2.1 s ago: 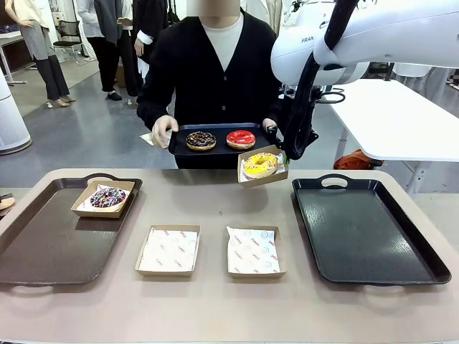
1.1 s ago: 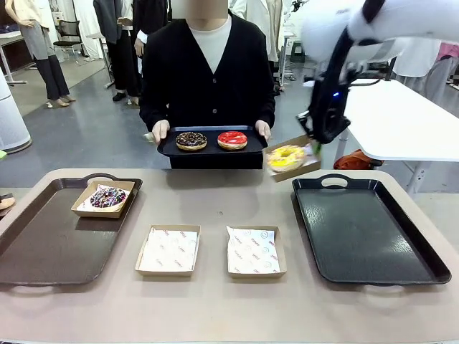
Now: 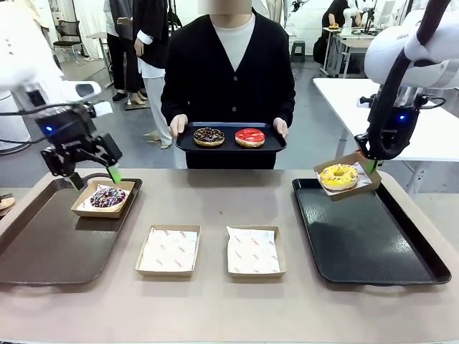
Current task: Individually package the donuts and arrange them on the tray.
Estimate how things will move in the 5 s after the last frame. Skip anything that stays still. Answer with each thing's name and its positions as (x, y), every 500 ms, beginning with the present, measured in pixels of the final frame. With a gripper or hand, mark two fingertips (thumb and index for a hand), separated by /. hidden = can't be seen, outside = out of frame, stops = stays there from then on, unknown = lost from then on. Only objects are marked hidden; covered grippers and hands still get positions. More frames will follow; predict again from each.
yellow sprinkled donut: (339, 177) (339, 176) (339, 176) (339, 176) (339, 176) (334, 178) (329, 184) (324, 189) (321, 194) (322, 197) (323, 201)
paper-lined cardboard box: (347, 176) (347, 176) (347, 176) (347, 176) (347, 176) (343, 177) (337, 183) (331, 189) (328, 194) (328, 198) (328, 202)
robot's left gripper: (118, 183)/(83, 190) (141, 210)/(106, 210) (152, 236)/(117, 232) (156, 241)/(121, 238) (156, 241)/(121, 238) (157, 240)/(122, 237) (158, 242)/(123, 243) (160, 246)/(125, 247) (164, 250)/(129, 250) (163, 250)/(129, 250) (158, 251)/(140, 251)
robot's right gripper: (370, 172)/(370, 172) (370, 170)/(370, 170) (370, 170)/(370, 170) (370, 170)/(370, 170) (370, 170)/(370, 170) (366, 173)/(365, 172) (355, 182)/(355, 182) (353, 187)/(353, 187) (350, 190)/(349, 190) (348, 190)/(347, 189) (352, 190)/(343, 189)

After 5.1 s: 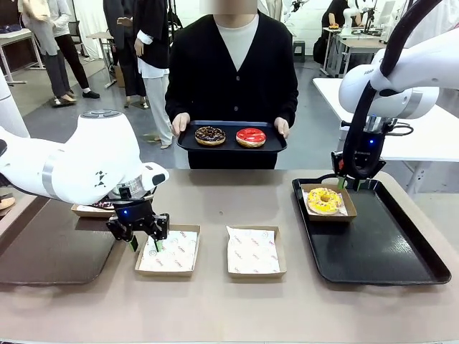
chocolate sprinkled donut: (210, 136) (211, 136) (211, 136) (212, 136) (211, 134) (211, 132) (210, 131) (210, 132) (210, 132) (199, 136) (181, 158)
paper-lined cardboard box: (169, 251) (169, 249) (170, 248) (171, 234) (170, 211) (170, 188) (169, 170) stops
hand on the left: (182, 130)/(177, 135) (183, 130)/(178, 135) (184, 130)/(179, 135) (184, 130)/(179, 135) (183, 125)/(177, 133) (181, 120)/(176, 131) (189, 111)/(183, 124) (206, 120)/(209, 126) (204, 137)/(216, 139) (187, 139)/(199, 143) (163, 163)/(175, 168)
robot's left gripper: (156, 251)/(142, 251) (154, 251)/(145, 251) (150, 250)/(150, 250) (151, 233)/(150, 233) (145, 184)/(145, 184) (146, 167)/(146, 167) stops
robot's right gripper: (357, 189)/(339, 187) (362, 189)/(334, 185) (364, 188)/(333, 184) (371, 172)/(344, 159) (436, 172)/(419, 145) outside outside stops

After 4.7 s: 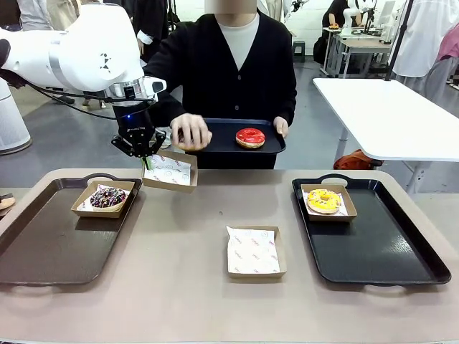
chocolate sprinkled donut: (191, 140) (174, 170) (175, 172) (175, 173) (175, 173) (167, 171) (131, 181) (97, 194) (133, 140) (127, 152) (125, 154)
paper-lined cardboard box: (169, 171) (169, 171) (169, 172) (169, 172) (169, 172) (162, 169) (124, 179) (87, 191) (125, 139) (119, 152) (118, 154)
red glazed donut: (250, 138) (255, 140) (255, 140) (251, 140) (243, 140) (239, 140) (243, 139) (249, 138) (253, 138) stops
small black serving tray: (232, 136) (237, 138) (236, 139) (232, 140) (223, 140) (220, 140) (223, 138) (229, 137) (234, 137) stops
hand on the left: (176, 142)/(188, 147) (155, 177)/(166, 181) (178, 144)/(179, 150) (185, 128)/(180, 134) (174, 134)/(166, 138) (170, 134)/(163, 139) (174, 132)/(167, 137) (181, 130)/(174, 135) (186, 130)/(179, 134) stops
hand on the right: (279, 132)/(285, 137) (284, 133)/(289, 138) (284, 133)/(289, 138) (280, 134)/(285, 139) (271, 135)/(277, 139) (268, 134)/(274, 139) (272, 133)/(278, 137) (278, 133)/(284, 138) (283, 133)/(288, 138) stops
robot's left gripper: (148, 168)/(148, 168) (148, 168)/(147, 168) (148, 168)/(147, 168) (148, 168)/(147, 168) (148, 168)/(147, 168) (146, 164)/(145, 164) (100, 172)/(99, 172) (68, 184)/(67, 184) (104, 138)/(104, 138) (97, 149)/(96, 149) (97, 148)/(97, 148)
robot's right gripper: outside outside outside outside outside (454, 206)/(449, 177) (405, 178)/(385, 156) (348, 189)/(317, 179) (316, 204)/(283, 202) stops

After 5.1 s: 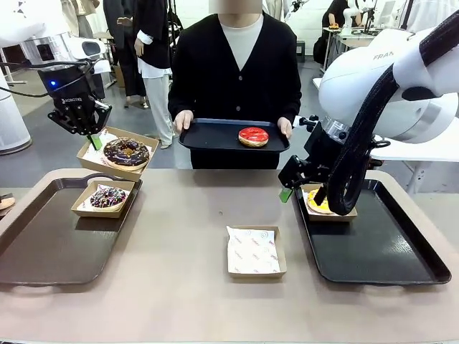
chocolate sprinkled donut: (125, 154) (115, 173) (84, 202) (74, 211) (68, 216) (62, 220) (59, 221) (62, 232) (62, 237) (62, 240) (61, 243)
paper-lined cardboard box: (118, 154) (108, 172) (75, 201) (64, 210) (59, 215) (53, 220) (49, 221) (53, 232) (54, 237) (54, 240) (53, 243)
robot's left gripper: (97, 148)/(97, 148) (89, 166)/(88, 166) (55, 199)/(54, 199) (39, 215)/(38, 215) (39, 215)/(38, 215) (34, 216)/(34, 216) (31, 219)/(30, 219) (34, 229)/(34, 229) (37, 232)/(37, 232) (35, 231)/(33, 231) (41, 230)/(29, 229)
robot's right gripper: (316, 204)/(283, 200) (315, 205)/(281, 203) (307, 225)/(272, 229) (302, 231)/(266, 235) (303, 231)/(267, 235) (307, 239)/(270, 241) (299, 244)/(263, 245) (296, 247)/(260, 248) (294, 249)/(258, 250) (289, 251)/(262, 251) (279, 253)/(271, 253)

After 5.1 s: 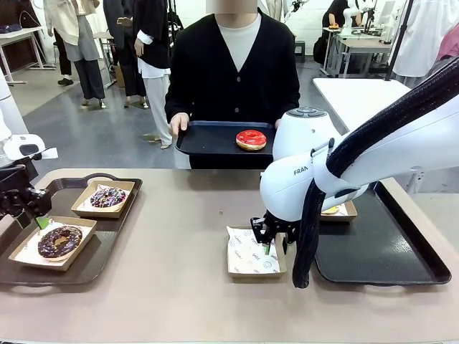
red glazed donut: (251, 140) (251, 139) (250, 138) (250, 138) (250, 137) (249, 136) (248, 137) (247, 136) (244, 131) (238, 123) (252, 155)
paper-lined cardboard box: (256, 252) (250, 254) (247, 254) (268, 224) (275, 184) (265, 166) (253, 161) stops
hand on the left: (184, 129)/(176, 135) (183, 128)/(176, 135) (182, 127)/(175, 133) (181, 127)/(175, 133) (181, 128)/(175, 133) (178, 123)/(171, 135) (228, 107)/(224, 116) (235, 134)/(245, 134) (232, 133)/(243, 134) (221, 130)/(233, 128) (235, 168)/(245, 167)
robot's left gripper: (45, 228)/(25, 227) (49, 223)/(19, 222) (52, 222)/(20, 223) (45, 180)/(30, 201) outside outside outside stops
robot's right gripper: (284, 252)/(266, 253) (273, 253)/(273, 253) (272, 249)/(272, 249) (294, 220)/(294, 220) (303, 179)/(303, 179) (291, 159)/(291, 159) (279, 154)/(278, 154) stops

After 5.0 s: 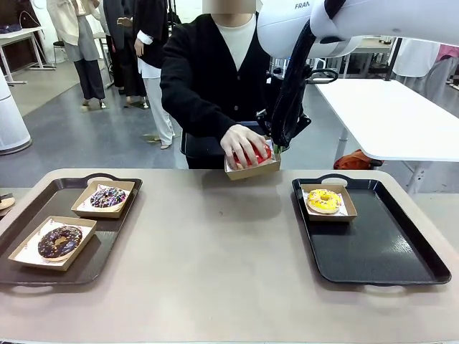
red glazed donut: (252, 155) (249, 158) (280, 160) (331, 162) (365, 178) (370, 189) (371, 191) (377, 205) (386, 230) (388, 239) (383, 244)
paper-lined cardboard box: (252, 158) (252, 160) (285, 161) (339, 162) (374, 178) (379, 189) (380, 191) (385, 204) (395, 229) (397, 238) (392, 244)
small black serving tray: (235, 140) (230, 139) (223, 140) (215, 141) (216, 140) (230, 140) (271, 131) (305, 122) (333, 116) (362, 116) (378, 116)
hand on the left: (235, 168)/(245, 167) (218, 130)/(210, 141) (180, 131)/(172, 138) (166, 134)/(159, 139) (167, 134)/(161, 140) (179, 135)/(174, 142) (226, 131)/(224, 139) (269, 126)/(270, 133) (316, 124)/(317, 130) (365, 127)/(367, 133) (386, 128)/(389, 133)
hand on the right: (281, 135)/(287, 140) (278, 134)/(283, 139) (271, 135)/(277, 140) (265, 136)/(270, 140) (265, 134)/(271, 139) (275, 130)/(281, 134) (302, 117)/(309, 121) (320, 107)/(329, 108) (330, 100)/(340, 100) (342, 99)/(351, 98) (349, 101)/(357, 101)
robot's right gripper: (277, 152)/(277, 152) (277, 152)/(277, 152) (288, 149)/(287, 149) (360, 153)/(359, 153) (402, 175)/(401, 175) (404, 186)/(404, 186) (405, 185)/(405, 185) (414, 202)/(414, 202) (422, 226)/(421, 226) (426, 236)/(426, 236) (416, 242)/(415, 242)

